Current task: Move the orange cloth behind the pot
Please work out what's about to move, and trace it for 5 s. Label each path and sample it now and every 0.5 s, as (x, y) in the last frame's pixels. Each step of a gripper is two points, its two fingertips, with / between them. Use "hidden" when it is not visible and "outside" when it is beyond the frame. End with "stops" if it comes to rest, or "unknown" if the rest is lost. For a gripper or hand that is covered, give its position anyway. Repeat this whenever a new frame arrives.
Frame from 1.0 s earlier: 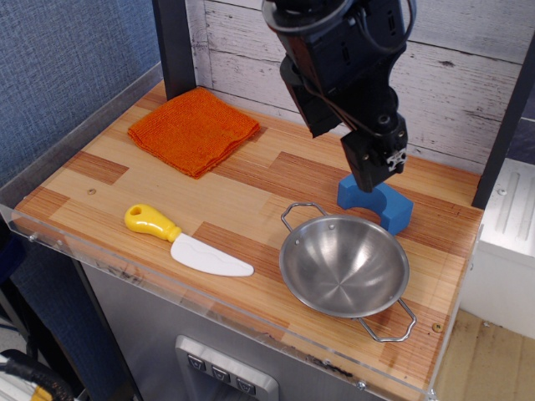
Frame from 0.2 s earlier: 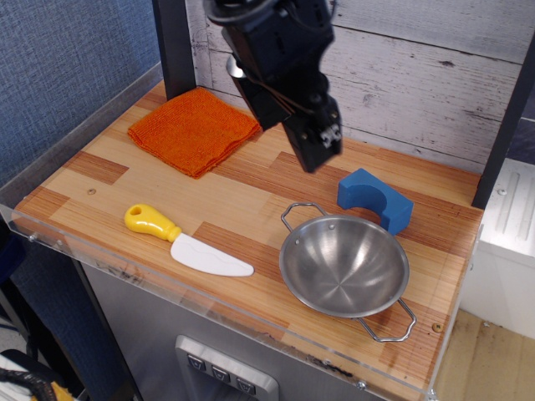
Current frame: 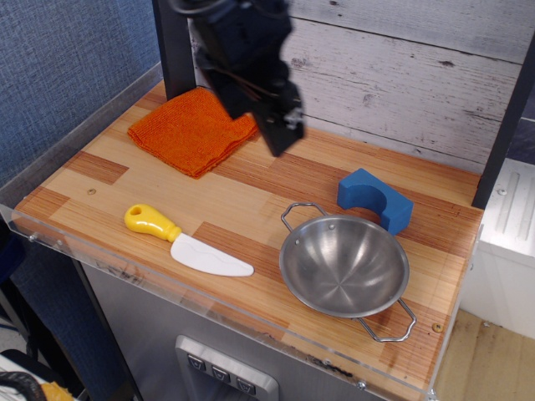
orange cloth: (194, 131) (194, 131) (194, 131) (194, 131) (194, 131) (201, 137) (203, 139) (225, 146) (295, 155) (368, 171) (417, 197)
blue arch block: (375, 200) (375, 200) (375, 200) (375, 200) (375, 200) (375, 200) (375, 200) (375, 200) (375, 200) (394, 217) (431, 261)
black robot gripper: (237, 117)/(278, 155) (187, 97)/(229, 122) (177, 95)/(218, 112) (168, 106)/(208, 122) (160, 117)/(198, 132) (178, 127)/(216, 143) (182, 131)/(219, 149) (203, 136)/(240, 155) (274, 142)/(310, 165) (347, 155)/(382, 183) (397, 180)/(431, 217)

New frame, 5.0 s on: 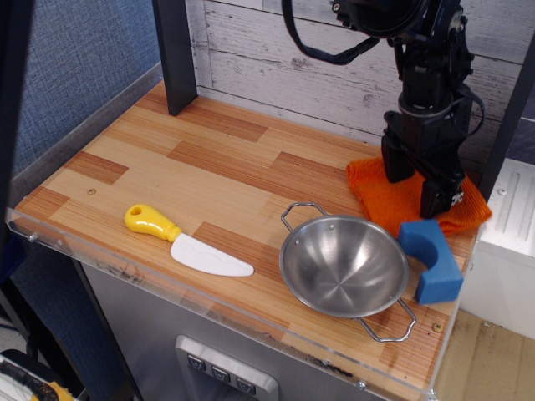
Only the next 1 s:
orange cloth: (417, 197) (403, 199) (400, 200)
blue arch block: (431, 261) (428, 272) (427, 275)
black robot gripper: (397, 180)/(431, 217) (373, 160)/(411, 194) (364, 109)/(407, 143)

